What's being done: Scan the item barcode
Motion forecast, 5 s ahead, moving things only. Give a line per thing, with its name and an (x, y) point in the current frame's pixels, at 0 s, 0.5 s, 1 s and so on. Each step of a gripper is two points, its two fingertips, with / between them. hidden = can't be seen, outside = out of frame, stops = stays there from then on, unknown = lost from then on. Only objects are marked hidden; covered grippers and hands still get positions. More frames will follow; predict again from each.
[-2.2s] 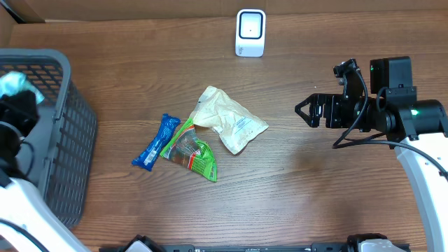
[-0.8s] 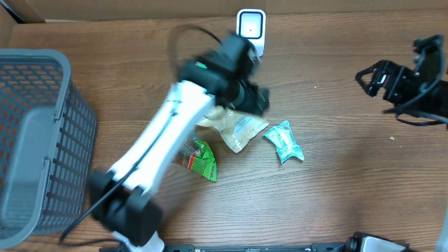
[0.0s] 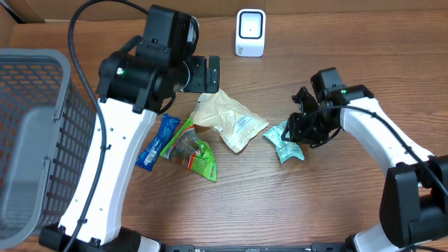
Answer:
teal snack packet: (284, 142) (300, 139) (303, 137) (305, 136) (307, 135) (305, 142) (299, 148) (294, 155) (291, 127) (288, 91) (273, 70)
robot's left gripper: (172, 71)/(214, 72) (177, 78)/(216, 80) (176, 80)/(215, 82) (176, 80)/(215, 82) (176, 80)/(215, 82) (176, 80)/(215, 82) (176, 80)/(215, 82) (166, 71)/(208, 75) (165, 70)/(207, 75) (134, 65)/(177, 64) (115, 71)/(154, 60)
robot's right gripper: (283, 140)/(292, 141) (295, 143)/(313, 146) (285, 116)/(302, 120) (303, 146)/(320, 148) (318, 103)/(339, 107) (305, 131)/(322, 135) (308, 137)/(312, 138) (297, 145)/(312, 148) (299, 149)/(302, 150) (297, 87)/(299, 87) (285, 70)/(287, 70)

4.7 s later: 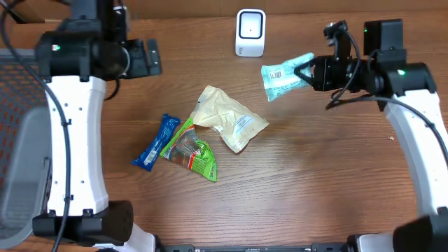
teal snack packet: (287, 76) (264, 66) (253, 47) (258, 18) (258, 14) (262, 13) (265, 15) (252, 27) (283, 60) (347, 101) (376, 118)
robot's right gripper: (296, 71)/(298, 71) (268, 75)/(270, 75) (267, 41)/(268, 40) (259, 19)/(260, 18) (260, 13)/(261, 13) (263, 13)/(263, 12) (263, 14)/(264, 13) (266, 16)/(267, 16) (276, 83)/(277, 82) (372, 110)/(373, 111) (379, 113)/(394, 134)

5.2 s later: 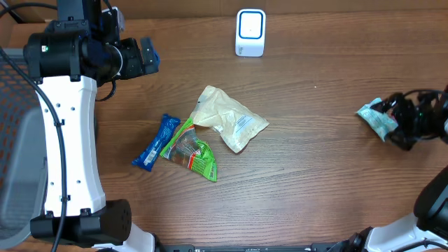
beige food pouch with clear window: (228, 119) (228, 119) (228, 119) (226, 124) (245, 102) (255, 86) (253, 87) (251, 96) (250, 105) (249, 109) (249, 109)
robot's right gripper: (370, 105)/(385, 131) (284, 83)/(305, 91) (222, 116)/(246, 102) (234, 126)/(236, 124) (248, 105)/(249, 105) (256, 91)/(257, 92) (256, 90)/(257, 91) (249, 111)/(250, 112) (244, 93)/(259, 93) (214, 99)/(232, 88) (222, 99)/(238, 89)

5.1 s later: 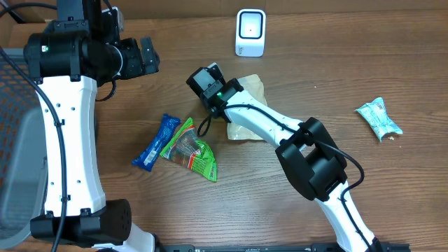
beige food pouch with clear window: (249, 109) (253, 104) (251, 106) (249, 107) (249, 108) (251, 107) (242, 110) (241, 110) (240, 109) (245, 97) (255, 94)
robot's right gripper: (225, 99)/(239, 90) (239, 100)/(243, 98) (223, 102)/(223, 102) (243, 99)/(243, 99) (270, 88)/(288, 94) (261, 106)/(282, 115) (265, 105)/(283, 114) (243, 99)/(258, 103) (244, 103)/(244, 103) (254, 91)/(254, 91) (255, 84)/(255, 84)

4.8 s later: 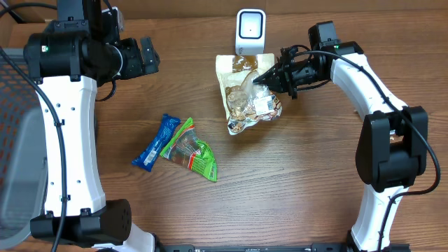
beige food pouch with clear window: (248, 92) (265, 97) (274, 103) (275, 102) (276, 102) (272, 103) (261, 106) (249, 120) (250, 104) (254, 79) hidden
robot's right gripper: (255, 84)/(255, 84) (270, 90)/(270, 90) (270, 90)/(296, 99) (282, 62)/(309, 52) (296, 74)/(296, 74) (293, 98)/(320, 105) (277, 92)/(302, 93) (263, 119)/(264, 119) (265, 102)/(265, 102) (273, 53)/(273, 53) outside

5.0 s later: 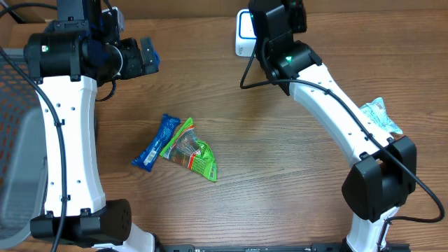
beige food pouch with clear window: hidden hidden hidden hidden hidden (266, 83) (262, 80) (265, 90) (267, 103) (267, 114) (270, 116)
robot's right gripper: outside outside (299, 44)/(299, 44) (279, 73)/(279, 73) (269, 80)/(269, 80) (268, 79)/(268, 79) (271, 75)/(271, 75) (276, 83)/(276, 83) (277, 94)/(277, 94) (277, 106)/(277, 106) (276, 107)/(277, 104)

